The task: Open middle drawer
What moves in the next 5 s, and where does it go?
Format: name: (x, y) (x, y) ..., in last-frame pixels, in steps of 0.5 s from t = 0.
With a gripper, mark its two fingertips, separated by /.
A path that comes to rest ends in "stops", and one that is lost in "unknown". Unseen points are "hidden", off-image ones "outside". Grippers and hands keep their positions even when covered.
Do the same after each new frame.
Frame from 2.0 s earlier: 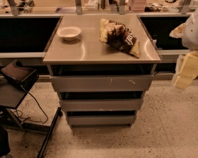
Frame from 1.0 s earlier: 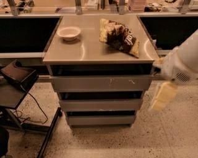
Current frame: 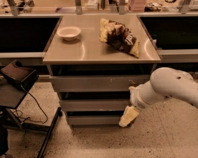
robot gripper: (129, 88)/(121, 125) (130, 86)/(121, 124) (130, 89)/(119, 123) (131, 93)/(116, 121) (130, 95)/(114, 121) (128, 96)/(111, 122) (129, 96)/(111, 121) (129, 93)/(113, 116) (130, 90)/(115, 111) (129, 91)/(114, 110) (129, 93)/(114, 110)

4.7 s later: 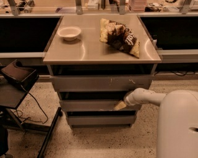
grey drawer: (101, 95) (101, 95) (101, 95) (101, 96) (101, 96) (101, 97) (101, 97) (100, 98) (100, 99) stops
robot gripper: (129, 92)/(114, 109) (128, 94)/(114, 111) (128, 95)/(115, 110) (128, 95)/(116, 109) (127, 96)/(117, 107) (127, 96)/(117, 108) (125, 98)/(117, 109) (124, 100)/(117, 110) (123, 102)/(116, 112) (123, 103)/(117, 112) (123, 105)/(117, 114)

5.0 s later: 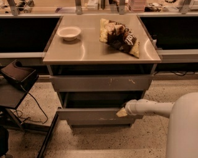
grey drawer: (100, 101) (100, 102) (100, 103) (100, 104) (100, 105) (99, 106) (99, 106) (99, 107) (99, 109) (100, 109) (98, 110)
robot gripper: (123, 105)/(117, 114) (123, 106)/(117, 116) (123, 108)/(117, 118) (123, 110)/(118, 120) (123, 111)/(118, 121) (123, 113)/(118, 123) (124, 114)/(118, 124) (124, 115)/(118, 126) (124, 117)/(118, 127) (124, 118)/(118, 128) (123, 119)/(118, 129)

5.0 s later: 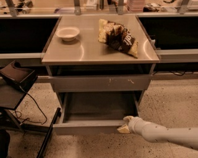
grey drawer: (98, 110) (99, 111) (99, 111) (99, 112) (99, 113) (99, 114) (99, 115) (99, 115) (99, 116) (99, 117) (99, 118)
robot gripper: (123, 119)/(118, 129) (124, 120)/(118, 131) (125, 121)/(118, 132) (125, 122)/(119, 133) (125, 124)/(119, 135) (125, 125)/(119, 136) (125, 127)/(119, 137) (125, 127)/(119, 138) (125, 129)/(119, 139) (125, 130)/(119, 141) (125, 131)/(119, 142)

